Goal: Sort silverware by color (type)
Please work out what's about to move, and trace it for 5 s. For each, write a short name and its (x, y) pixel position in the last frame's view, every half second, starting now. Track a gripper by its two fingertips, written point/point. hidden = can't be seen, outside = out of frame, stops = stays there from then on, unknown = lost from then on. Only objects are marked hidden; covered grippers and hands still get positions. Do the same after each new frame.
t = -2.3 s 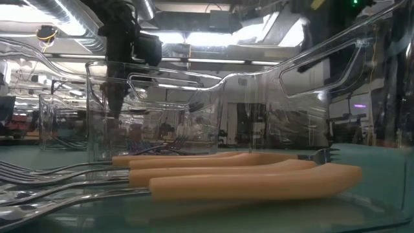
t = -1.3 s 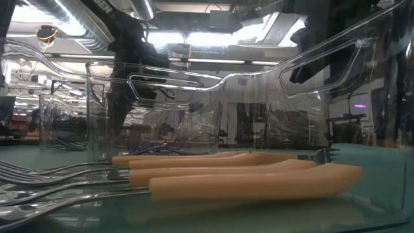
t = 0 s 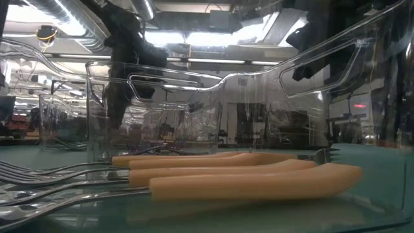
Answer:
peach-handled fork: (286, 157) (286, 157) (286, 157) (286, 157) (285, 158) (283, 158) (282, 123) (281, 87) (280, 52) (260, 33) (245, 17)
clear plastic bin: (155, 113) (155, 113) (158, 113) (163, 111) stops
robot's left gripper: (116, 128)/(117, 128) (121, 107)/(123, 107) (126, 102)/(127, 101) (126, 102)/(127, 101) (127, 102)/(127, 101) (128, 101)/(129, 101) (128, 101)/(129, 101) (129, 101)/(130, 101) (138, 99)/(139, 99) (154, 94)/(155, 94) (193, 67)/(195, 65)
robot's right gripper: (304, 78)/(296, 80) (292, 68)/(284, 73) (299, 108)/(289, 111) (309, 148)/(297, 148) (303, 167)/(292, 165) (301, 171)/(295, 170) (307, 167)/(307, 167) (325, 126)/(325, 126) (295, 67)/(295, 67) (263, 36)/(263, 36) (237, 17)/(237, 17)

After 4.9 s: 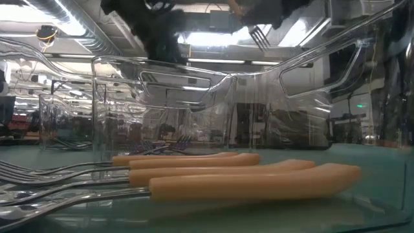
peach-handled fork: (245, 17) hidden hidden hidden hidden (219, 4) (221, 3) (222, 6) (223, 10) (224, 12) (225, 13)
robot's left gripper: (183, 76)/(184, 75) (220, 21)/(221, 18) outside outside outside outside outside outside outside outside (232, 1)/outside
robot's right gripper: (241, 23)/(241, 23) outside outside outside outside outside outside outside (222, 5)/(222, 5) (223, 7)/(223, 7) (223, 9)/(223, 9)

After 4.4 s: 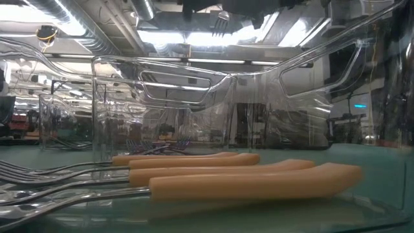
peach-handled fork: (224, 12) (225, 12) (225, 13) (225, 13) (225, 13) (226, 13) hidden hidden hidden hidden (126, 63)
robot's left gripper: outside (231, 2)/outside outside outside outside outside outside outside outside outside (170, 51)/(170, 43)
robot's right gripper: (223, 7)/(223, 7) (223, 9)/(223, 9) (223, 9)/(223, 9) (223, 9)/(223, 9) (223, 9)/(223, 9) (223, 7)/(223, 11) (257, 20)/(255, 25) (276, 37)/(274, 43) (279, 40)/(277, 46) (283, 44)/(281, 50) (283, 44)/(281, 50)

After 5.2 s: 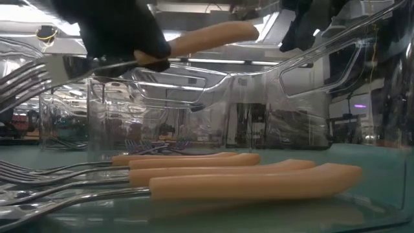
peach-handled fork: (126, 63) (123, 66) (139, 163) (140, 165) (142, 168) stops
robot's left gripper: (165, 66)/(165, 59) (163, 72)/(163, 66) (164, 77)/(164, 61) (169, 67)/(170, 52) (171, 64)/(171, 50) stops
robot's right gripper: (283, 44)/(281, 50) (283, 44)/(281, 50) (283, 44)/(281, 50) (297, 30)/(294, 39) outside/(401, 13) outside outside outside outside outside outside

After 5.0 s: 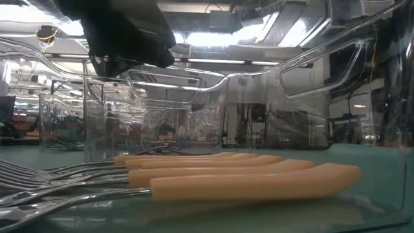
peach-handled fork: (142, 169) (142, 169) (142, 169) (142, 169) (142, 169) (142, 169) (142, 169) (142, 169) (142, 169) (138, 168) (126, 167)
clear plastic bin: (207, 129) (207, 129) (207, 129) (207, 129) (207, 129) (207, 129) (207, 129) (207, 129) (207, 129) (201, 129) (188, 129)
peach-handled fork: (181, 190) (181, 190) (181, 190) (181, 190) (181, 190) (181, 190) (181, 190) (181, 190) (181, 190) (174, 189) (158, 188)
peach-handled fork: (155, 177) (155, 177) (155, 177) (155, 177) (155, 177) (155, 177) (155, 177) (155, 177) (155, 177) (150, 176) (138, 175)
peach-handled fork: (130, 164) (130, 164) (130, 164) (130, 164) (130, 164) (130, 164) (130, 164) (130, 164) (130, 164) (125, 164) (114, 163)
peach-handled fork: (120, 161) (120, 161) (120, 161) (120, 161) (120, 161) (120, 161) (120, 161) (120, 161) (120, 161) (115, 161) (105, 159)
robot's left gripper: (171, 64)/(171, 50) (171, 64)/(171, 50) (170, 64)/(170, 50) (164, 59)/(163, 45) (164, 59)/(162, 44) (164, 59)/(162, 45) (164, 59)/(162, 45) (164, 59)/(162, 45) (165, 57)/(163, 43) (172, 11)/outside outside

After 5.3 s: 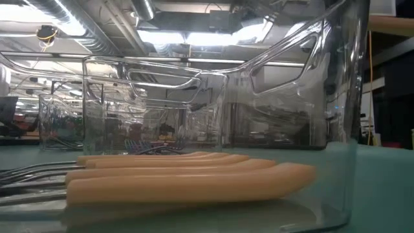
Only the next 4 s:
peach-handled fork: hidden hidden (201, 23) (150, 73) (115, 105) (115, 136) (116, 166) stops
robot's right gripper: (343, 26)/(343, 26) outside outside (81, 30)/(81, 30) (85, 110)/(85, 110) (85, 113)/(84, 111) (93, 93)/(92, 93) outside (318, 3)/(307, 7)

